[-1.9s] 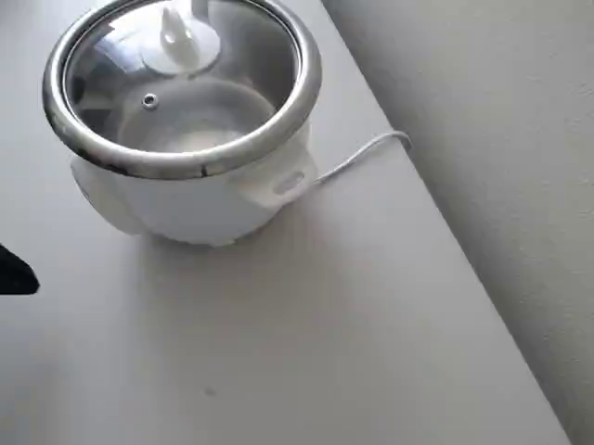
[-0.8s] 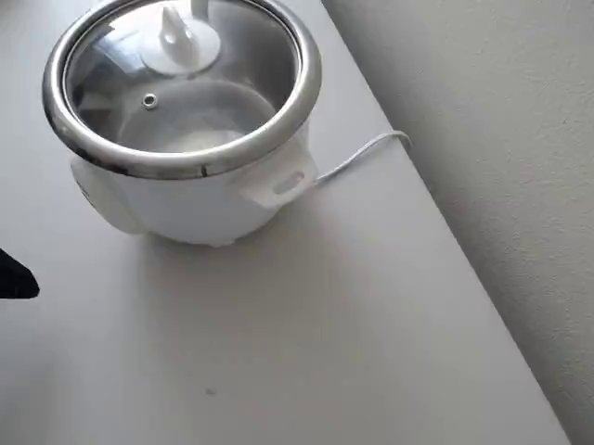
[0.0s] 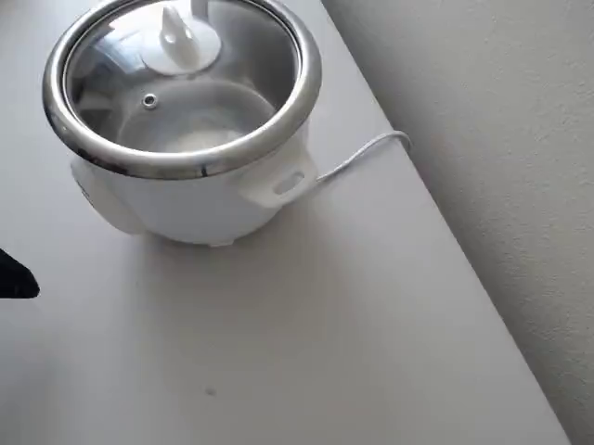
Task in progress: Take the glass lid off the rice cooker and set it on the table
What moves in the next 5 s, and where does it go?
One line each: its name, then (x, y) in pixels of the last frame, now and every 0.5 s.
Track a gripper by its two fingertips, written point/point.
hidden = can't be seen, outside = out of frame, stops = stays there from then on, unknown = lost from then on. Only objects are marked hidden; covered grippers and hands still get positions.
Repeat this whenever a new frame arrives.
glass lid with white knob: (182, 70) (182, 70) (182, 70) (183, 70) (183, 70) (185, 70) (186, 70) (186, 70) (185, 71) (157, 113) (110, 183)
black robot gripper: (38, 288)/(35, 295) (48, 288)/(37, 308) (68, 253)/(52, 278) (104, 165)/(88, 185) (141, 77)/(123, 91) (165, 19)/(148, 30) (173, 12)/(157, 24) (186, 13)/(168, 25) (199, 13)/(179, 26) (176, 40)/(151, 55) (130, 85)/(96, 101)

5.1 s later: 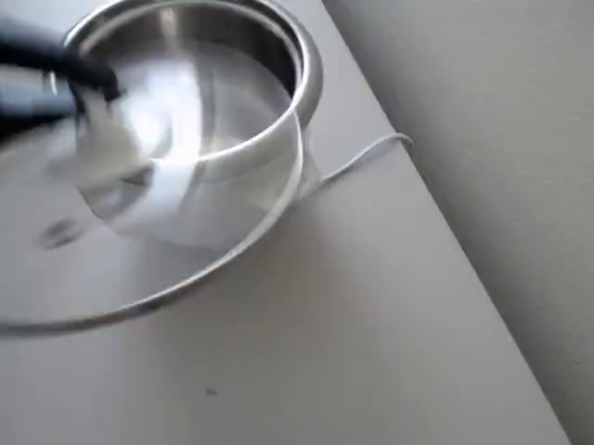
glass lid with white knob: (100, 197) (132, 255) (165, 314) (197, 373) (199, 378) (201, 383) stops
black robot gripper: (121, 94)/(85, 110) (149, 181)/(122, 194) (177, 269)/(158, 278) (205, 357)/(194, 362) (204, 342)/(181, 351) (203, 327)/(168, 341) (179, 302)/(143, 319) (122, 262)/(98, 279) (82, 245)/(68, 260) (71, 262)/(60, 273) (59, 279)/(53, 286)

